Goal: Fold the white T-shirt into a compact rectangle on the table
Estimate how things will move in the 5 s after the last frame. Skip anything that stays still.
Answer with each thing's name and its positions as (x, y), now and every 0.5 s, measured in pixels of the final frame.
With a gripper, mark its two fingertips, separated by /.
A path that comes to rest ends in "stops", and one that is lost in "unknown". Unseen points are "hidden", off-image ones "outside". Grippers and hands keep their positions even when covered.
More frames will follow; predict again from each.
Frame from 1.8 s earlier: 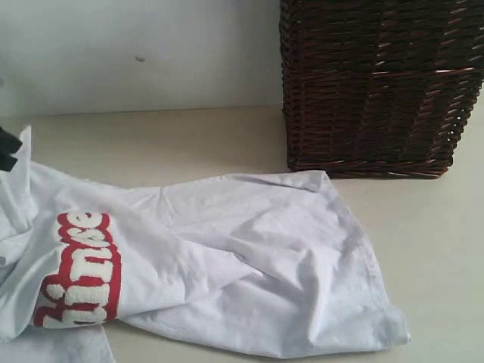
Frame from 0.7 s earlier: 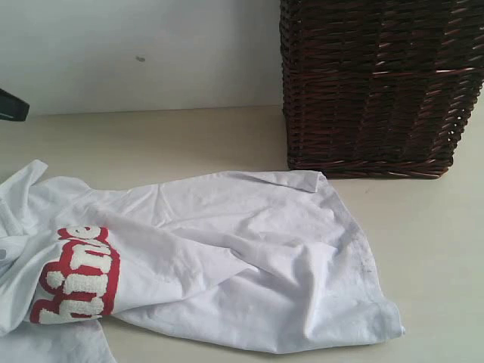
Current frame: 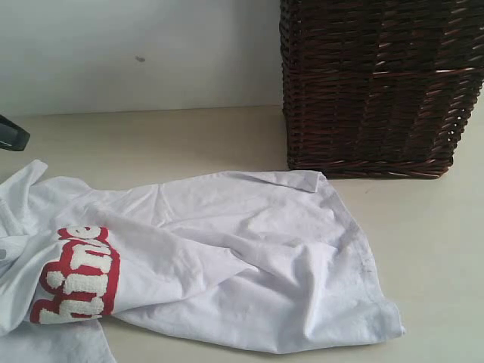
white T-shirt with red lettering: (187, 265) (187, 265) (187, 265) (187, 265) (187, 265) (183, 260) (178, 250) (176, 242) stops
robot's left gripper: (25, 141)/(25, 141) (30, 152)/(30, 152) (30, 161)/(31, 161) (66, 210)/(66, 210) (73, 208)/(73, 208) (76, 240)/(76, 240) (76, 231)/(76, 232) (65, 156)/(65, 157) (85, 174)/(85, 174) (57, 267)/(57, 267) (40, 325)/(40, 326)
robot's right gripper: outside outside (457, 205)/(471, 198) (445, 203)/(457, 195) (398, 224)/(410, 220) (322, 264)/(326, 257) (339, 234)/(342, 229) (373, 231)/(376, 226) (413, 171)/(415, 168) outside outside

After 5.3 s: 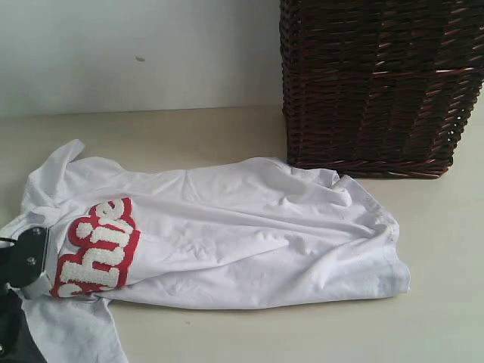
white T-shirt with red lettering: (180, 242) (180, 242) (180, 242) (180, 244) (180, 245) (181, 250) (183, 262) (183, 269) (176, 263) (168, 256) (162, 250)
robot's left gripper: outside outside outside outside outside outside outside (95, 276)/(95, 276) (74, 169)/(74, 170) (73, 207)/(73, 207) (96, 156)/(96, 156)

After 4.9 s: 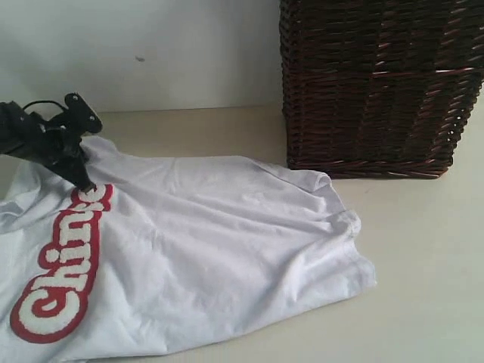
white T-shirt with red lettering: (163, 251) (161, 247) (161, 247) (161, 249) (162, 254) (166, 261) (168, 262) (168, 262) (168, 262) (168, 262) (179, 263)
robot's left gripper: (89, 162)/(89, 162) (82, 113)/(82, 113) (57, 261)/(57, 261) outside (50, 333)/(50, 333) outside (8, 144)/(8, 145) outside outside outside outside
robot's right gripper: outside outside outside outside outside outside (466, 21)/(468, 19) (374, 175)/(375, 173) (330, 197)/(330, 195) (312, 241)/(312, 240) (320, 249)/(321, 248)

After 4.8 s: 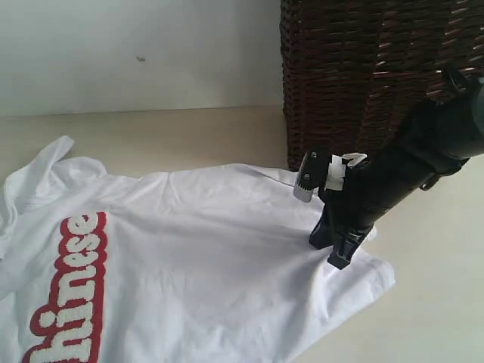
white T-shirt with red lettering: (168, 262) (195, 264) (215, 266) (219, 268) (220, 272) (221, 275) (221, 271) stops
robot's right gripper: (313, 248)/(314, 246) (352, 242)/(352, 241) (374, 263)/(374, 261) (344, 256)/(344, 254) (342, 310)/(342, 309) (335, 244)/(336, 244) (330, 221)/(335, 205) (310, 151)/(324, 136) outside outside outside

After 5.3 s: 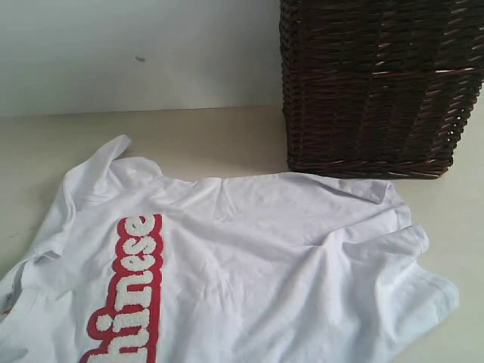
white T-shirt with red lettering: (221, 271) (221, 271) (221, 271) (221, 271) (221, 271) (221, 271) (221, 271) (220, 270) (214, 267) (209, 265) (208, 264)
robot's right gripper: outside outside (463, 308)/(476, 288) (455, 345)/(446, 303) (432, 337)/(422, 311) (429, 339)/(423, 324) outside/(413, 327) (411, 313)/(411, 311) (387, 276)/(387, 273) (366, 255)/(381, 224) (412, 305)/(395, 261)

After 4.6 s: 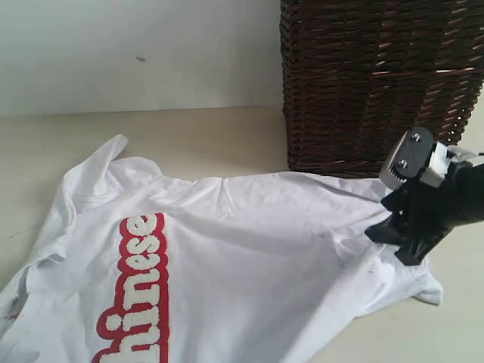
white T-shirt with red lettering: (208, 264) (209, 264) (217, 268) (228, 272) (235, 273) (236, 274) (236, 274) (252, 281) (256, 283) (268, 278) (271, 277)
robot's right gripper: (366, 238)/(382, 207) (427, 319)/(409, 278) (419, 308)/(416, 298) outside outside/(265, 190) outside/(482, 320) (394, 306)/(394, 306) outside (398, 261)/(404, 240) (417, 244)/(424, 228) (424, 226)/(438, 203)

